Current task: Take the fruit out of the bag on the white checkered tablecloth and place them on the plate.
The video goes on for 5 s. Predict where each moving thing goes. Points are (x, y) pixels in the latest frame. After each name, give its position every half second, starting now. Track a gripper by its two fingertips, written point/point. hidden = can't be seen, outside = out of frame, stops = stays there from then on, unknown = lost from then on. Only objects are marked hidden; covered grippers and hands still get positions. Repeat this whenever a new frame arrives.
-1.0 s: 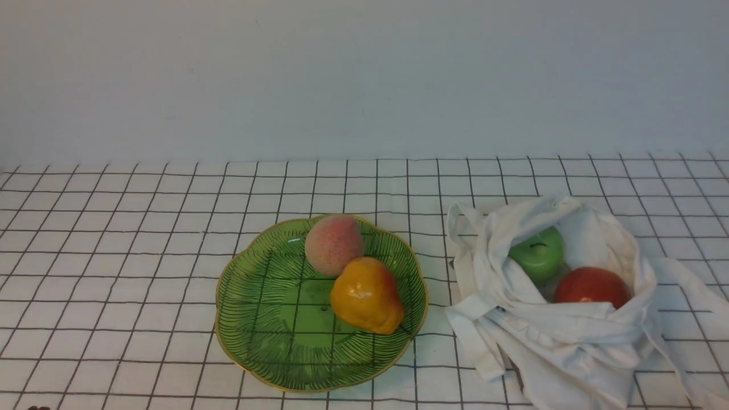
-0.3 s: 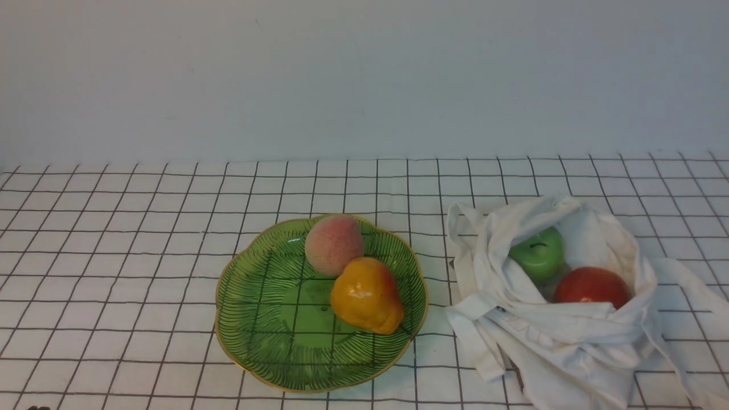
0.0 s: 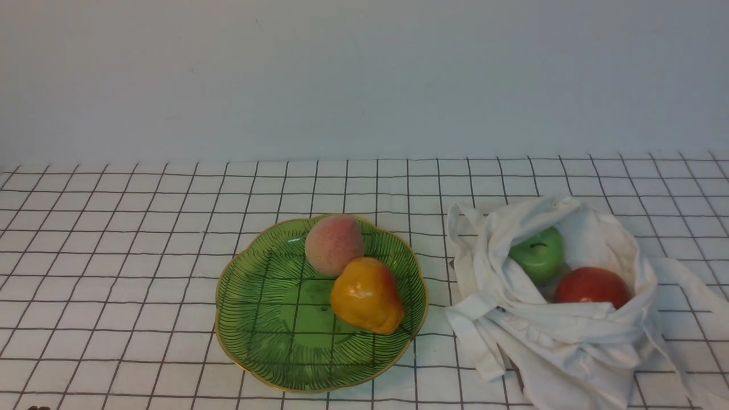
red apple: (592, 296) (592, 296) (592, 296) (592, 296) (591, 296) (516, 291) (394, 283) (315, 287) (301, 310) (292, 326) (292, 326)
robot's right gripper: outside outside outside (601, 237)/(628, 233) (564, 282)/(615, 277) (572, 259)/(620, 254) (486, 152)/(535, 145) (255, 295)/(299, 268) (250, 296)/(299, 262) (327, 101)/(343, 91) outside

